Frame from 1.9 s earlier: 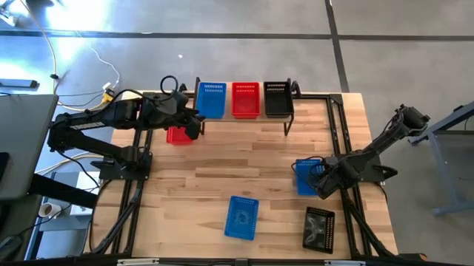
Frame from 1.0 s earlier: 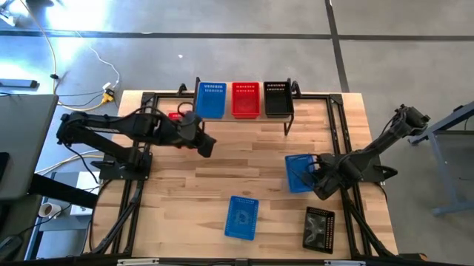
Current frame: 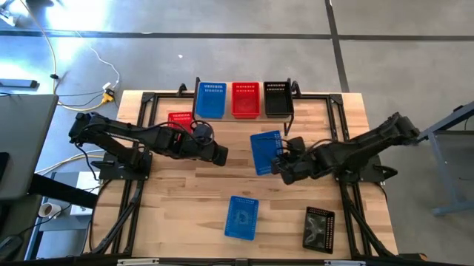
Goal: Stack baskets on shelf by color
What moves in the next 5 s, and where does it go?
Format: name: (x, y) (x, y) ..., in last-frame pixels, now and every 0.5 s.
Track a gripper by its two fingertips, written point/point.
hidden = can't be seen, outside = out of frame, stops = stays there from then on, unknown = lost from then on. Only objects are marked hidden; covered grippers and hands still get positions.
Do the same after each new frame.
blue plastic basket: (267, 152) (251, 154) (240, 154) (235, 151) (231, 149) (231, 148) (226, 148) (220, 138) (209, 107) (202, 85) (204, 86)
robot's left gripper: (217, 148)/(224, 151) (217, 148)/(224, 151) (218, 147)/(225, 150) (215, 145)/(222, 148) (218, 143)/(219, 144) (219, 141)/(219, 141) (215, 141)/(215, 141) (210, 130)/(210, 130) (198, 98)/(198, 98) (189, 70)/(189, 70) (195, 79)/(195, 79)
robot's right gripper: (279, 155)/(279, 155) (258, 158)/(258, 158) (248, 156)/(248, 156) (245, 151)/(245, 151) (244, 150)/(244, 150) (242, 152)/(244, 150) (250, 144)/(255, 139) (265, 140)/(269, 134) (267, 131)/(272, 126) (268, 125)/(274, 121) (268, 125)/(274, 121)

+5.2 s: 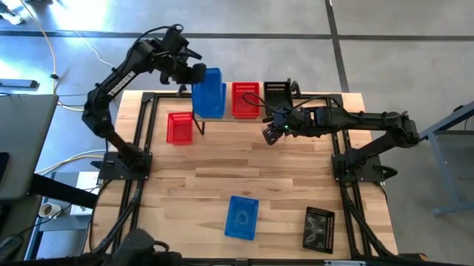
blue plastic basket: (207, 89) (208, 94) stops
robot's left gripper: (197, 83)/(197, 83) (199, 89)/(199, 89) (198, 89)/(199, 89) (200, 85)/(203, 85) (203, 64)/(205, 65) (211, 70)/(212, 73) (211, 73)/(211, 76) (213, 75)/(213, 79) (204, 75)/(205, 80) (195, 79)/(199, 82) (195, 80)/(199, 83)

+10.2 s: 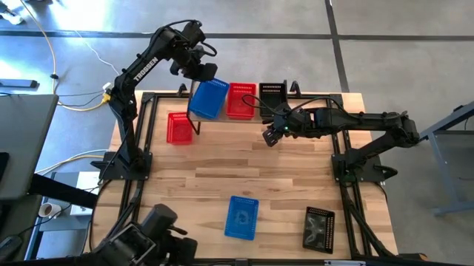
robot's left gripper: (202, 81)/(205, 82) (198, 79)/(202, 80) (203, 87)/(205, 91) (203, 108)/(204, 112) (206, 125)/(207, 130) (209, 115)/(211, 120) (214, 120)/(215, 125) (209, 116)/(211, 121) (207, 123)/(208, 128) (208, 134)/(210, 139) (207, 143)/(209, 148)
robot's right gripper: (268, 127)/(274, 122) (267, 128)/(273, 123) (267, 128)/(273, 124) (267, 127)/(273, 123) (268, 126)/(274, 121) (268, 126)/(274, 122) (268, 126)/(274, 121) (269, 135)/(275, 131) (281, 155)/(287, 150) (293, 174)/(299, 169) (303, 197)/(310, 193)

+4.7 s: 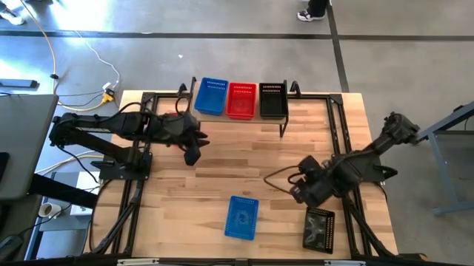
black plastic basket: (319, 230) (319, 230) (319, 230) (319, 230) (319, 230) (319, 230) (314, 233) (298, 226) (281, 198) (272, 156) (274, 121)
robot's left gripper: (208, 137)/(210, 142) (207, 146)/(209, 152) (207, 149)/(208, 154) (207, 149)/(208, 154) (207, 149)/(208, 154) (207, 149)/(208, 154) (207, 149)/(208, 154) (207, 144)/(209, 150) (205, 132)/(208, 137) (203, 118)/(206, 123) (201, 110)/(204, 115)
robot's right gripper: (297, 183)/(303, 178) (305, 206)/(312, 202) (305, 221)/(312, 218) (315, 231)/(323, 228) (327, 238)/(335, 234) (327, 240)/(335, 237) (328, 237)/(330, 236) (315, 230)/(315, 230) (292, 202)/(292, 202) (282, 161)/(282, 161) (283, 128)/(283, 128)

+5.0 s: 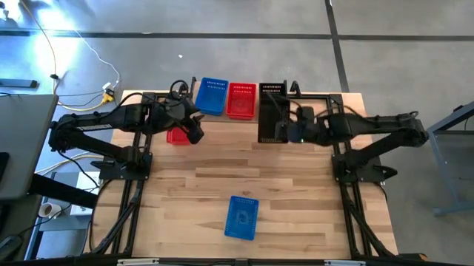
black plastic basket: (274, 121) (272, 98) (278, 85) (275, 92) (275, 96) stops
robot's left gripper: (201, 110)/(204, 115) (201, 110)/(204, 115) (201, 110)/(204, 115) (201, 110)/(204, 115) (201, 110)/(204, 115) (201, 110)/(204, 115) (201, 110)/(204, 115) (201, 110)/(204, 115) (199, 120)/(202, 125) (193, 130)/(196, 134) (187, 139)/(190, 144)
robot's right gripper: (283, 128)/(283, 128) (281, 104)/(281, 104) (287, 95)/(287, 95) (282, 101)/(282, 101) (285, 102)/(285, 102) (284, 103)/(284, 103) (282, 101)/(285, 102) (285, 99)/(289, 100) (279, 113)/(283, 113) (274, 136)/(277, 135) (266, 164)/(270, 164)

